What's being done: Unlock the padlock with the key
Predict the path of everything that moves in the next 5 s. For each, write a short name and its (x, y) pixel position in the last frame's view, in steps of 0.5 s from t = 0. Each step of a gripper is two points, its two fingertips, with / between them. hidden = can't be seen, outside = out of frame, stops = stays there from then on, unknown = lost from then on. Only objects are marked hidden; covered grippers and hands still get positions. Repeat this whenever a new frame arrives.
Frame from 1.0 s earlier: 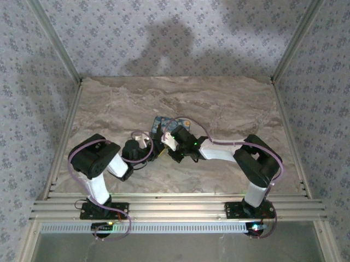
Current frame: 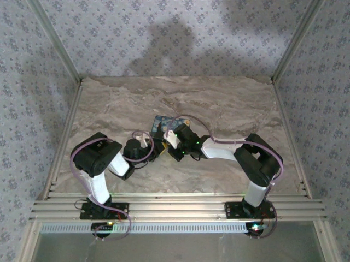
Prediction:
small blue padlock: hidden hidden hidden (167, 147) (156, 148) (146, 148) (141, 155) (144, 168) stops
small metal key on ring: hidden hidden hidden (172, 152) (161, 152) (150, 153) (145, 161) (147, 175) (150, 172) stops
robot's left gripper: (167, 146)/(167, 145) (167, 145)/(167, 145) (165, 144)/(165, 144) (163, 143)/(164, 143) (160, 139)/(160, 139) (154, 140)/(154, 139) (139, 157)/(139, 157) (142, 159)/(146, 158) (121, 122)/(140, 121) (100, 130)/(119, 129) (98, 130)/(117, 128)
robot's right gripper: (170, 151)/(170, 151) (169, 156)/(173, 151) (173, 146)/(179, 141) (178, 139)/(184, 135) (177, 134)/(183, 130) (185, 131)/(191, 129) (193, 139)/(200, 137) (201, 147)/(211, 146) (224, 133)/(244, 136) (240, 130)/(259, 134) (237, 126)/(255, 129)

